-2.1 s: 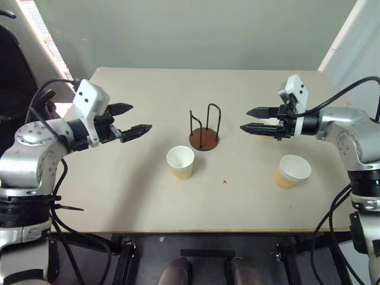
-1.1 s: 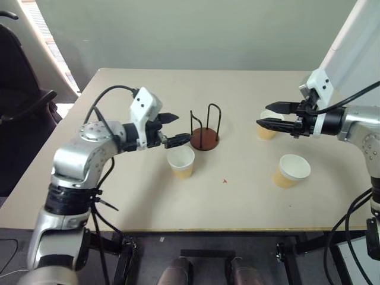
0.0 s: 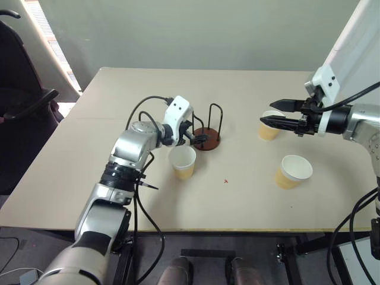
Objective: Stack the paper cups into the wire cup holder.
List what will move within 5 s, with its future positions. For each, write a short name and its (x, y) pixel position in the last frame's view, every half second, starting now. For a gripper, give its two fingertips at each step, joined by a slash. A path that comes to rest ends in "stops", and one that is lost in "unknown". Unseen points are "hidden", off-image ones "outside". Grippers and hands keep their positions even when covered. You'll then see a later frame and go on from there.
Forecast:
wire cup holder with wooden base: (205, 131) (206, 131) (220, 132) (232, 149) (239, 170) (237, 172) (235, 175) stops
left gripper: (193, 123)/(210, 137) (205, 123)/(220, 135) (220, 125)/(226, 131) (231, 140)/(235, 145) (235, 158)/(239, 164) (224, 154)/(226, 167) (213, 149)/(213, 170) (199, 128)/(203, 150) (183, 115)/(191, 134) (182, 116)/(190, 135) (186, 125)/(192, 145)
right gripper: (269, 105)/(259, 119) (270, 110)/(260, 125) (283, 118)/(274, 133) (301, 126)/(292, 142) (312, 132)/(305, 150) (303, 132)/(297, 151) (293, 131)/(289, 152) (288, 109)/(283, 130) (272, 109)/(267, 131) (271, 120)/(269, 137) (268, 124)/(265, 129)

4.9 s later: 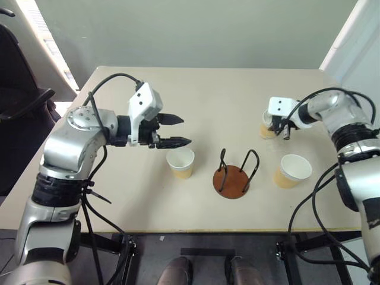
yellow paper cup: (272, 123) (255, 115) (242, 138) (234, 164) (236, 169) (236, 169) (236, 169) (236, 169) (236, 169) (239, 170) (240, 172)
yellow paper cup: (181, 162) (181, 162) (181, 162) (181, 162) (181, 162) (181, 162) (183, 159) (189, 149) (207, 134) (237, 137) (240, 158)
left gripper: (184, 121)/(192, 141) (192, 138)/(195, 160) (194, 140)/(196, 162) (192, 141)/(195, 164) (184, 145)/(184, 170) (180, 150)/(179, 175) (185, 154)/(186, 171) (191, 155)/(193, 162) (205, 138)/(209, 147) (234, 140)/(236, 150) (236, 160)/(237, 170)
right gripper: (269, 125)/(267, 129) (263, 119)/(258, 129) (249, 142)/(246, 151) (240, 152)/(246, 163) (239, 120)/(242, 141) (237, 118)/(240, 139) (239, 118)/(240, 139) (248, 123)/(247, 142) (274, 139)/(271, 158) (284, 143)/(281, 166) (288, 145)/(284, 167)

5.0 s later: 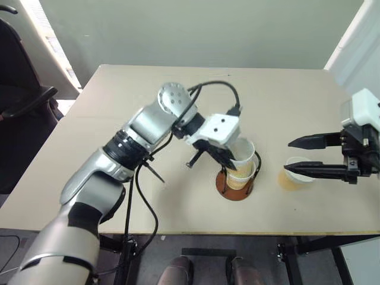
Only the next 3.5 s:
yellow paper cup: (240, 158) (242, 167) (242, 167) (242, 167) (242, 167) (242, 167) (240, 166) (239, 165)
yellow paper cup: (292, 172) (292, 172) (292, 172) (280, 161) (264, 147) (249, 133) (242, 153) (239, 162)
left gripper: (236, 160)/(237, 170) (256, 162)/(239, 186) (232, 115)/(224, 147) (215, 123)/(209, 153) (208, 130)/(202, 160) (201, 138)/(195, 167) (198, 131)/(194, 161) (197, 128)/(194, 158)
right gripper: (288, 145)/(284, 167) (298, 152)/(294, 173) (299, 163)/(294, 181) (286, 157)/(281, 172) (268, 147)/(263, 159) (250, 137)/(245, 147) (241, 148)/(242, 161) (233, 137)/(237, 158)

